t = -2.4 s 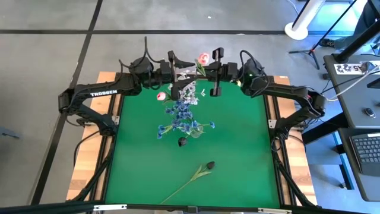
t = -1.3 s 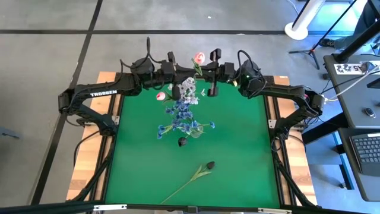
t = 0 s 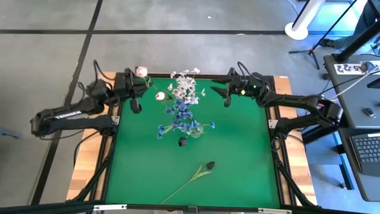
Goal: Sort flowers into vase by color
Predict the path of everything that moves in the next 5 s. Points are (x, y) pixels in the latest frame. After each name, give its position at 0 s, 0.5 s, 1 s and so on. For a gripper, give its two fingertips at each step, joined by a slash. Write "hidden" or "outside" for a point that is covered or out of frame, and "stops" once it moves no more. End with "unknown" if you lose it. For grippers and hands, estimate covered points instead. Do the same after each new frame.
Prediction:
pink tulip with green leaves: (145, 77) (149, 82) (153, 86) (162, 88) (170, 89) (171, 89) stops
pink tulip: (167, 97) (167, 97) (167, 97) (172, 97) (177, 97) (179, 96) stops
robot's left gripper: (152, 82)/(152, 82) (155, 89)/(155, 89) (165, 92)/(165, 92) (171, 93)/(171, 93) (176, 92)/(176, 92) (178, 94)/(178, 94) (178, 94)/(178, 94) (173, 92)/(173, 92) (171, 90)/(171, 90) (171, 89)/(171, 89) (174, 91)/(174, 91)
robot's right gripper: (211, 86)/(212, 80) (202, 97)/(203, 92) (196, 99)/(196, 94) (190, 106)/(190, 101) (188, 107)/(188, 102) (188, 107)/(188, 102) (189, 108)/(188, 103) (189, 108)/(189, 103) (189, 108)/(188, 103) (185, 105)/(185, 99) (184, 104)/(184, 99)

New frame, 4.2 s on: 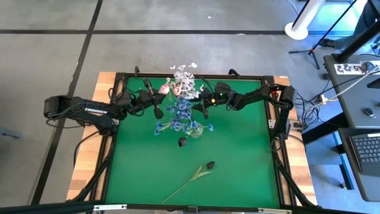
pink tulip: (179, 96) (179, 95) (179, 93) (180, 88) (185, 87) (187, 86) (186, 85) (184, 88) (183, 92) (185, 93) (189, 98)
white blossom sprig: (186, 83) (186, 83) (187, 82) (190, 80) (190, 76) (189, 74) (186, 73) (182, 71) (181, 71) (183, 72) (191, 77)
teal glass vase: (183, 106) (183, 105) (183, 105) (183, 102) (183, 100) (183, 99) stops
robot's right gripper: (188, 107)/(188, 101) (184, 104)/(183, 99) (184, 104)/(184, 99) (184, 104)/(184, 99) (187, 101)/(188, 96) (187, 100)/(187, 94) (186, 100)/(187, 90) (182, 96)/(184, 86) (180, 97)/(182, 87) (182, 97)/(184, 87) (193, 98)/(195, 87)

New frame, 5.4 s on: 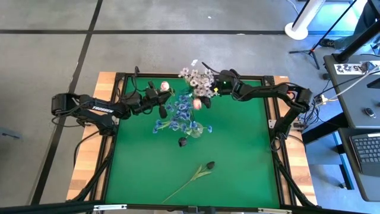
pink tulip: (192, 102) (189, 94) (185, 94) (177, 89) (173, 86) (174, 86) (174, 86) (178, 86) (178, 86) (175, 84) (174, 82)
white blossom sprig: (198, 81) (194, 78) (188, 77) (183, 71) (181, 66) (182, 66) (183, 66) (180, 66) (180, 67) (182, 67) (184, 66)
robot's left gripper: (175, 91)/(175, 91) (174, 89)/(174, 89) (170, 87)/(170, 87) (168, 86)/(168, 86) (168, 85)/(168, 85) (168, 85)/(168, 85) (168, 86)/(168, 86) (169, 87)/(169, 87) (169, 88)/(169, 88) stops
robot's right gripper: (192, 97)/(193, 86) (189, 92)/(190, 81) (189, 90)/(190, 79) (188, 88)/(189, 77) (192, 87)/(194, 75) (205, 87)/(208, 76) (191, 91)/(193, 82) (181, 90)/(182, 81) (180, 88)/(183, 79) (181, 86)/(182, 82) (181, 84)/(181, 84)

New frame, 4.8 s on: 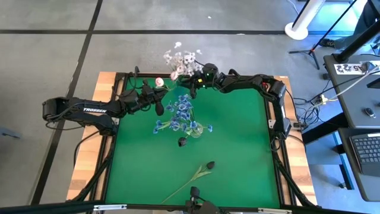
pink tulip with green leaves: (163, 85) (164, 85) (164, 86) (164, 86) (163, 87) (162, 88) (158, 87) (154, 86) (152, 85) (155, 84) (153, 87)
pink tulip: (176, 80) (172, 84) (173, 85) (175, 85) (177, 85) (181, 82) (180, 86) (176, 93) (174, 97) (172, 99) (171, 100)
white blossom sprig: (183, 64) (184, 68) (182, 67) (180, 66) (178, 65) (179, 64) (175, 69) (169, 75) (167, 80) stops
teal glass vase: (181, 91) (181, 91) (181, 91) (181, 91) (181, 91) (181, 90) (180, 94) (178, 98) (176, 102) stops
robot's left gripper: (170, 89)/(170, 89) (170, 90)/(170, 90) (170, 91)/(170, 91) (171, 92)/(171, 92) (171, 92)/(171, 92) (171, 93)/(171, 93) (170, 92)/(170, 92) (164, 93)/(164, 93) (161, 96)/(161, 96) (162, 93)/(162, 93) (165, 95)/(165, 95)
robot's right gripper: (181, 85)/(182, 83) (181, 86)/(181, 86) (180, 88)/(181, 83) (177, 90)/(180, 82) (175, 87)/(180, 79) (179, 89)/(183, 83) (177, 90)/(181, 83) (172, 97)/(175, 89) (169, 106)/(171, 97) (169, 108)/(170, 100) (170, 109)/(171, 101)

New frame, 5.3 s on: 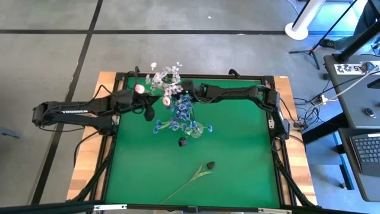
pink tulip with green leaves: (147, 92) (155, 87) (160, 85) stops
robot's left gripper: (161, 98)/(161, 98) (161, 97)/(161, 97) (158, 96)/(158, 96) (159, 99)/(160, 102) (160, 91)/(163, 97) (160, 88)/(162, 92) (164, 87)/(166, 90) (163, 88)/(164, 90) (162, 86)/(164, 91) (158, 88)/(161, 93) (158, 88)/(161, 92)

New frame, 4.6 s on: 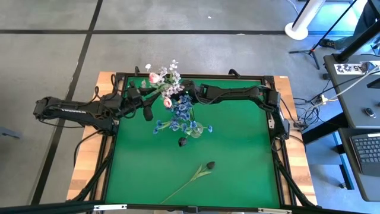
robot's left gripper: (158, 88)/(160, 93) (159, 87)/(161, 91) (159, 85)/(162, 89) (158, 85)/(160, 88) (161, 89)/(161, 89) (166, 94)/(166, 94) (166, 97)/(166, 97) (164, 93)/(164, 93) (165, 89)/(165, 89) (165, 93)/(165, 93) (172, 94)/(172, 94)

